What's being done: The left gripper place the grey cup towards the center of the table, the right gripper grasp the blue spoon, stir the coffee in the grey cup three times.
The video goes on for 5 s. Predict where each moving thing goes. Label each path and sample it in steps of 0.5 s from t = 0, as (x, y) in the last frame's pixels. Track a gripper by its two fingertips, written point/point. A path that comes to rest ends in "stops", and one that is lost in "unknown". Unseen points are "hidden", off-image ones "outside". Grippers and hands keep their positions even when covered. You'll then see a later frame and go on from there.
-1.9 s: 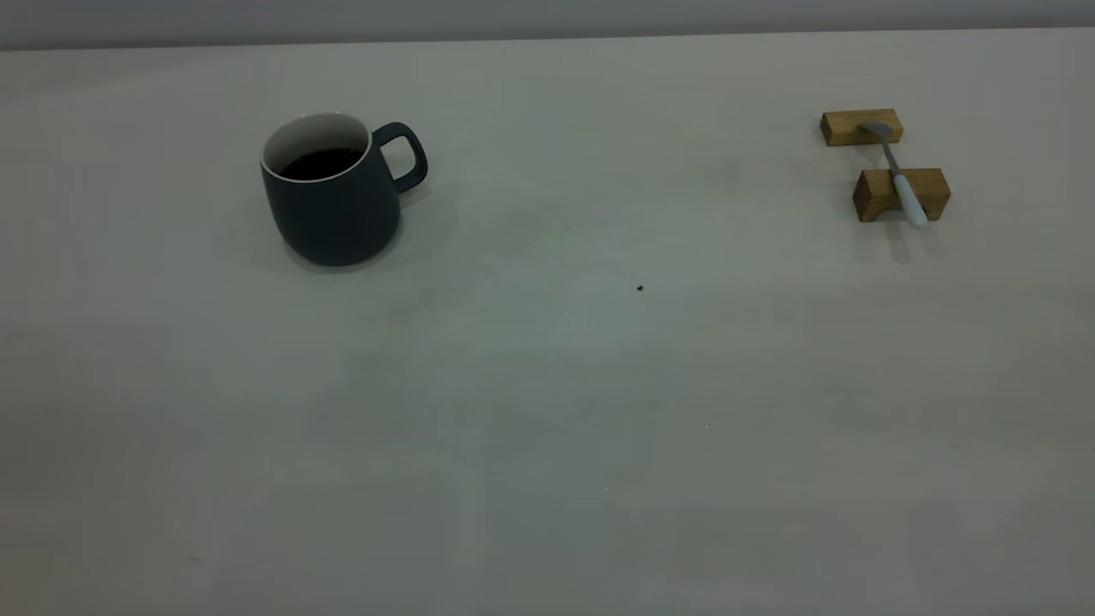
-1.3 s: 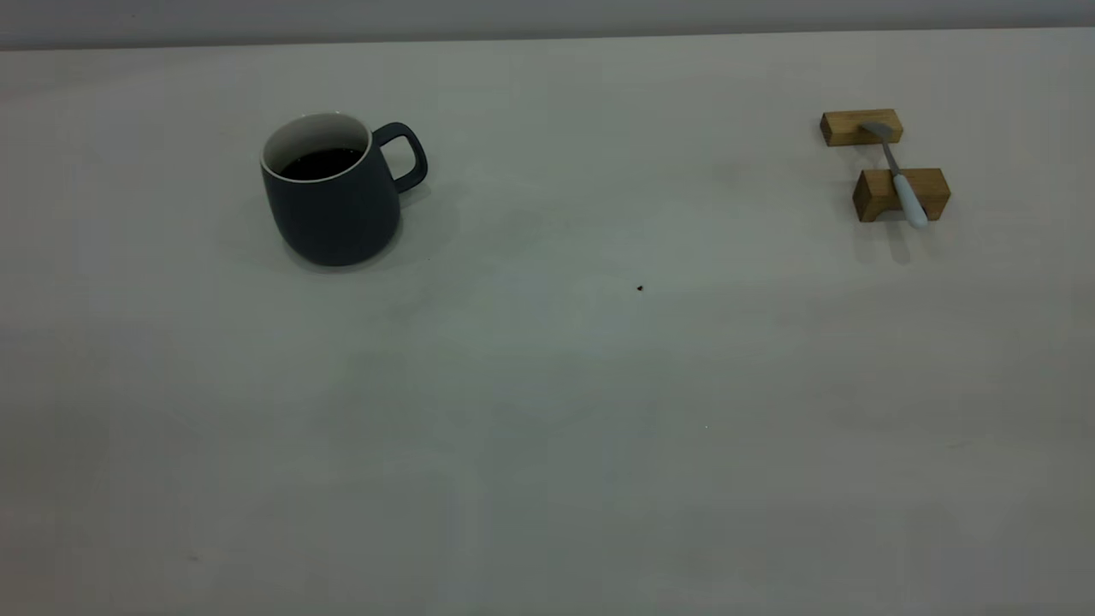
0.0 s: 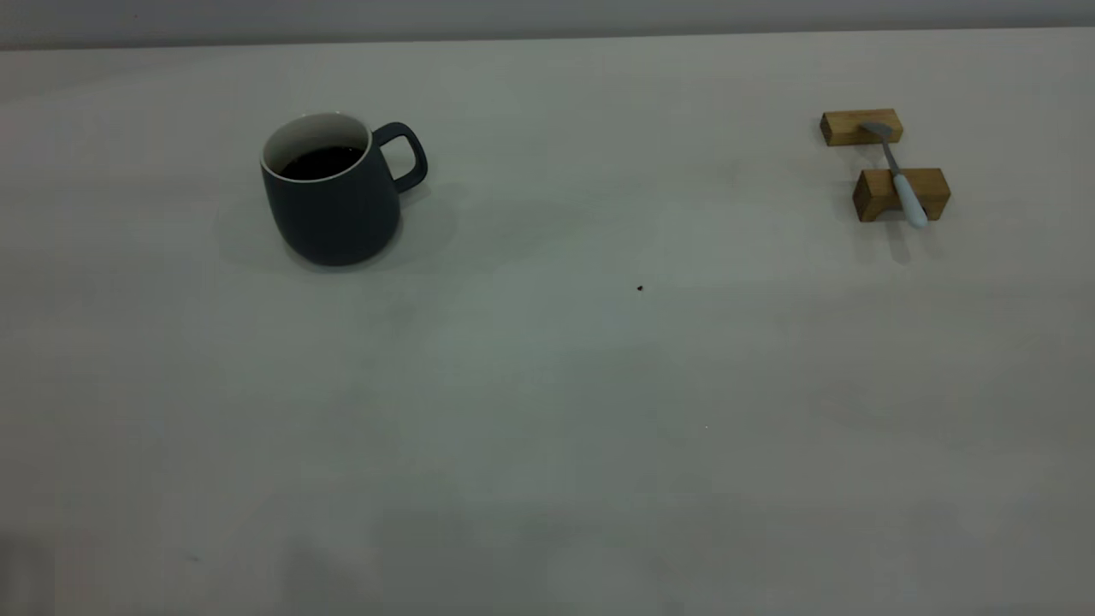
dark grey cup of coffee: (339, 190) (339, 190) (339, 190) (339, 190) (391, 188) (445, 186) (506, 184) (571, 184) (616, 183) stops
robot's left gripper: outside outside outside/(29, 28) (209, 122)/(217, 176) (253, 160)/(252, 216) (346, 163)/(341, 222) (472, 143)/(476, 201) (546, 159)/(548, 219) (459, 108)/(470, 158) outside outside

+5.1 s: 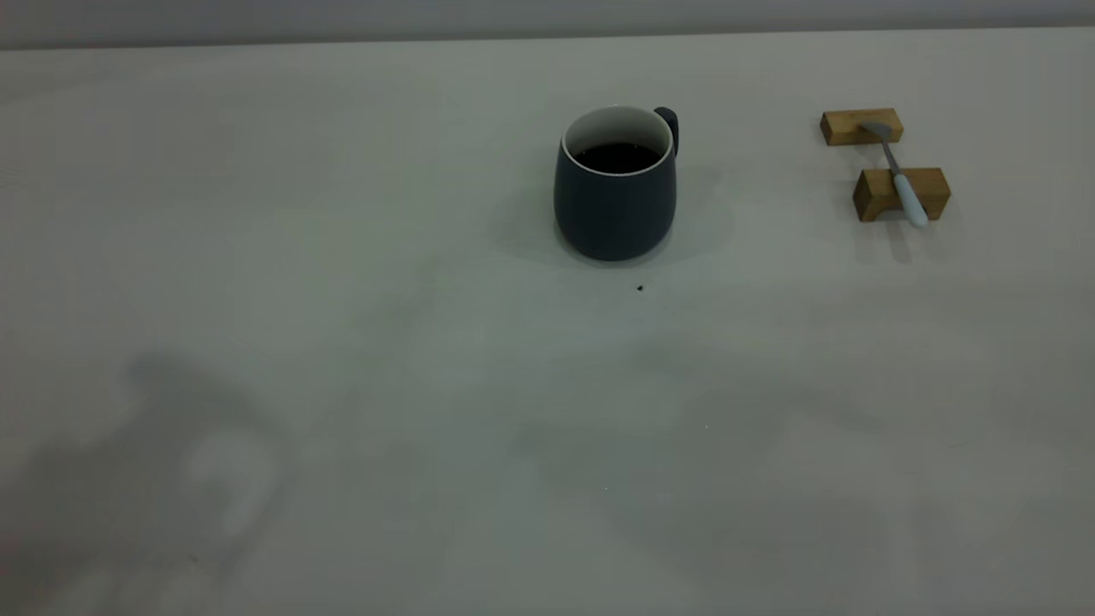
robot's right gripper: outside outside outside outside outside outside outside outside (936, 131)/(1015, 146) (911, 155)/(984, 155) (870, 194)/(937, 188)

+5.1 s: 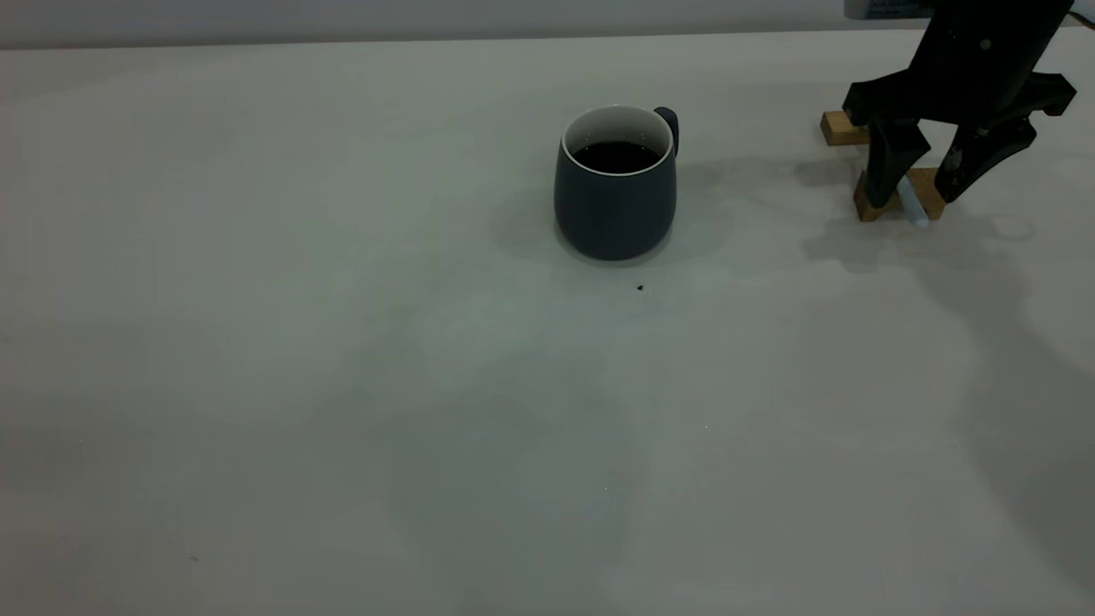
blue-handled spoon: (896, 173) (896, 173) (896, 173) (901, 43) (583, 55) (596, 35) (609, 16) (620, 28) (629, 79) (630, 101) (632, 105)
robot's right gripper: (874, 197)/(942, 190) (871, 228)/(938, 222) (881, 232)/(914, 229) (895, 105)/(911, 105) (523, 78)/(538, 89) (406, 79)/(425, 98) outside outside (607, 13)/(604, 24) (575, 35)/(573, 47) (607, 83)/(607, 96)

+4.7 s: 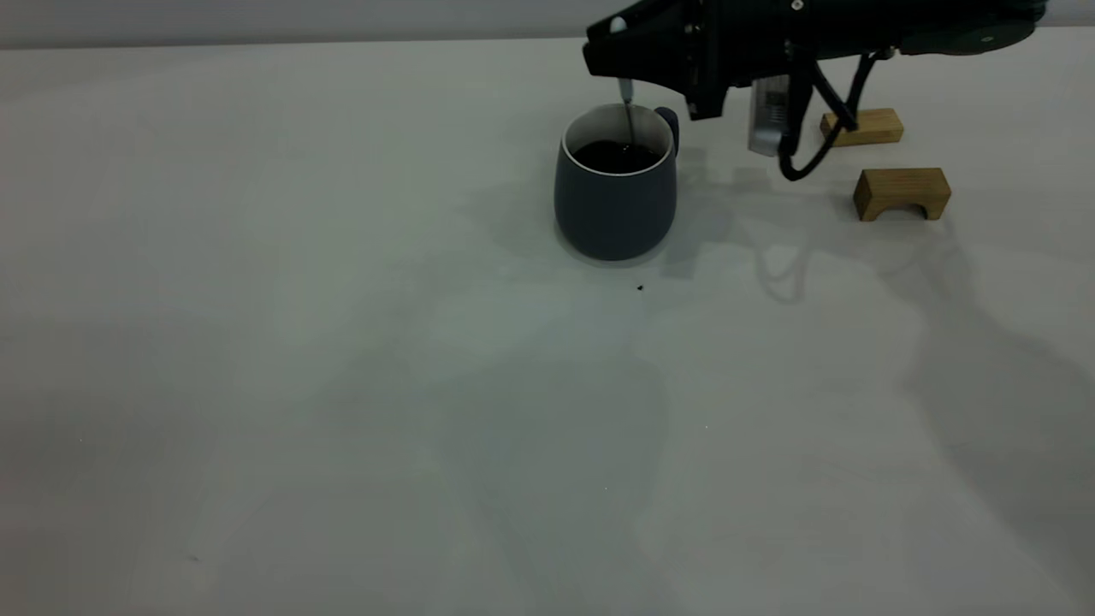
blue-handled spoon: (628, 103) (635, 106) (642, 108) (615, 130) (607, 131) (622, 113) (625, 116) (610, 150) (600, 163) (593, 164) (590, 164)
robot's right gripper: (593, 46)/(590, 57) (594, 79)/(595, 92) (585, 55)/(582, 67) (601, 88)/(602, 101) (554, 60)/(552, 72) (603, 45)/(600, 56) (603, 63)/(601, 75) (600, 74)/(595, 119) (598, 36)/(611, 108) outside outside

